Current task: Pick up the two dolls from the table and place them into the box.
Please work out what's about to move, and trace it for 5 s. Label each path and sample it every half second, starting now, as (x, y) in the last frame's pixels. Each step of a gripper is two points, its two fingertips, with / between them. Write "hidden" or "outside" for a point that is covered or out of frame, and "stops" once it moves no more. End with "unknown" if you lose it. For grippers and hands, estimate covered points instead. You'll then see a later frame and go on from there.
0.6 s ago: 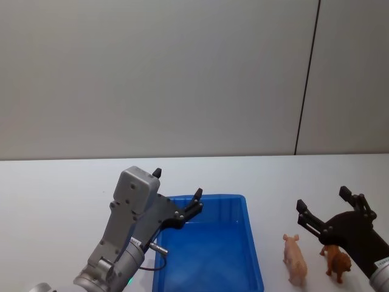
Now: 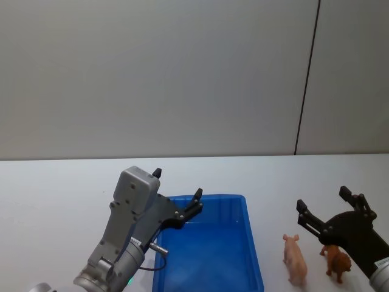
brown toy lion: (336, 259) (336, 259) (336, 259) (335, 258) (335, 257) (329, 241) (314, 215) (268, 206) (215, 242) (193, 260) (193, 260)
right gripper: (300, 201)/(343, 188) (312, 222)/(354, 208) (323, 243)/(364, 228) (330, 257)/(366, 243) (329, 262)/(353, 252) (323, 248)/(343, 241) (308, 224)/(327, 216) (265, 215)/(284, 200) (225, 231)/(247, 210) (227, 238)/(258, 211) (258, 243)/(291, 220)

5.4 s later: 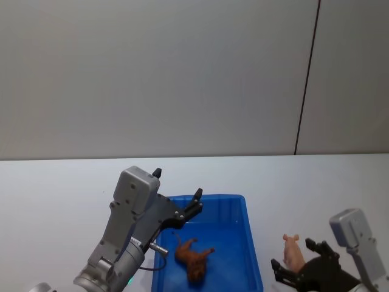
brown toy lion: (193, 260) (193, 260) (193, 260) (193, 260) (193, 260) (180, 265) stops
pink toy pig: (295, 260) (295, 260) (293, 246) (276, 234) (236, 225) (209, 264) stops
left gripper: (159, 170)/(200, 190) (159, 170)/(200, 190) (159, 170)/(200, 190) (159, 170)/(200, 190) (159, 170)/(200, 190) (159, 170)/(200, 190) (159, 170)/(200, 190) (143, 180)/(185, 200) (121, 203)/(164, 221) (88, 243)/(135, 255) (88, 258)/(134, 269)
right gripper: (273, 261)/(307, 241) (279, 273)/(308, 257) (284, 256)/(305, 245) (273, 238)/(290, 228) (237, 218)/(256, 204) (208, 230)/(238, 204) (241, 237)/(272, 210) (257, 241)/(289, 214) (268, 243)/(300, 217) (270, 244)/(303, 218) (271, 244)/(303, 217)

